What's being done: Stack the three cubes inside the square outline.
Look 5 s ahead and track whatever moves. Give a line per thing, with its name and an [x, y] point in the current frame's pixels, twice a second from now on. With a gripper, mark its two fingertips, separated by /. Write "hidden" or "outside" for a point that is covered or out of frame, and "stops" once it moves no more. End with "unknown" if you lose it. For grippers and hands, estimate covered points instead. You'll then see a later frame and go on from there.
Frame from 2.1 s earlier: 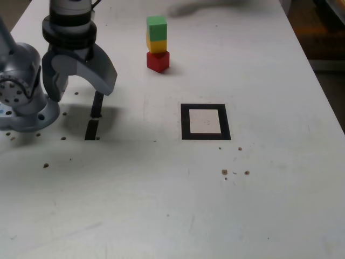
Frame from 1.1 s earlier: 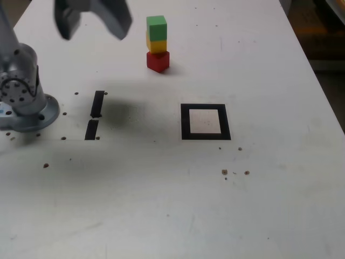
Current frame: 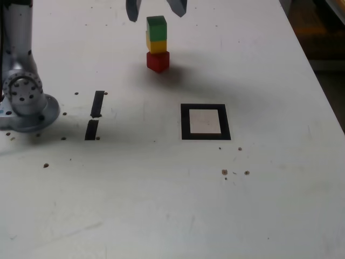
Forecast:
green cube: [157, 28] [157, 28] [163, 23] [186, 25] [209, 65] [206, 78] stops
gripper: [180, 29]/[138, 16] [165, 39]/[143, 33] [160, 34]/[148, 31] [202, 33]/[190, 31] [214, 73]/[203, 70] [236, 79]/[196, 66] [185, 28]/[141, 15] [168, 29]/[129, 19] [170, 46]/[138, 39] [162, 50]/[145, 47] [162, 43]/[151, 41]

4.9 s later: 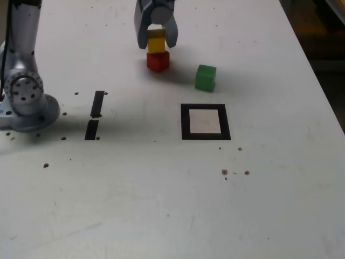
yellow cube: [156, 42] [203, 38] [230, 65] [239, 83] [242, 84] [245, 85] stops
red cube: [158, 60] [158, 60] [158, 60] [158, 60] [158, 60] [158, 60] [158, 60] [158, 60] [158, 60] [156, 60] [153, 53]
gripper: [158, 48]/[147, 46] [203, 38]/[192, 36] [236, 82]/[224, 79] [250, 88]/[238, 84] [271, 95]/[233, 82] [259, 64]/[216, 48] [180, 28]/[138, 13] [171, 64]/[134, 45] [174, 79]/[141, 59] [159, 69]/[145, 61] [149, 60]/[144, 57]

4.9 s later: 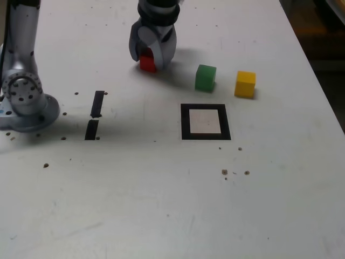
yellow cube: [245, 85] [245, 85] [245, 85] [245, 85] [245, 85] [245, 85] [245, 85] [245, 85] [245, 85] [245, 85] [235, 80]
red cube: [150, 60] [164, 27] [186, 70] [195, 89] [201, 101] [204, 108] [205, 112] stops
gripper: [150, 64]/[144, 61] [163, 31]/[158, 29] [176, 78]/[171, 77] [189, 95]/[184, 95] [195, 107]/[191, 107] [208, 114]/[192, 112] [225, 122]/[191, 116] [254, 80]/[205, 72] [272, 76]/[228, 65] [262, 90]/[226, 79] [248, 94]/[230, 88]

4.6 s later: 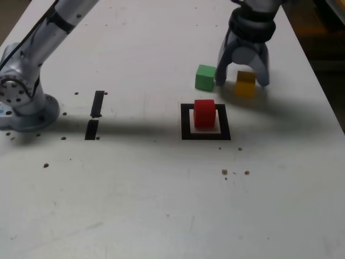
yellow cube: [245, 85] [232, 79] [219, 73] [208, 71] [205, 86] [205, 95] [205, 98] stops
gripper: [258, 93]/[226, 83] [245, 93]/[230, 89] [238, 66]/[226, 63] [207, 78]/[194, 76] [205, 95]/[192, 93] [206, 105]/[194, 103] [209, 107]/[193, 104] [218, 110]/[196, 106] [235, 97]/[186, 88] [225, 50]/[179, 40] [224, 81]/[185, 69]

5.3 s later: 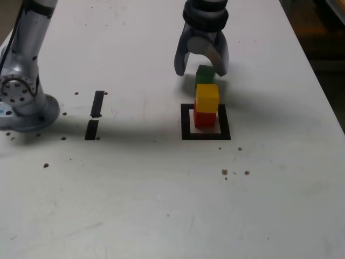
green cube: [205, 78] [199, 76] [192, 58] [191, 46] [201, 70] [205, 79] [207, 81] stops
gripper: [216, 83]/[187, 74] [206, 81]/[194, 78] [200, 43]/[191, 41] [192, 53]/[182, 52] [202, 73]/[191, 71] [203, 81]/[192, 79] [210, 81]/[196, 79] [218, 84]/[198, 81] [245, 82]/[194, 75] [199, 31]/[143, 26] [154, 71]/[103, 65]

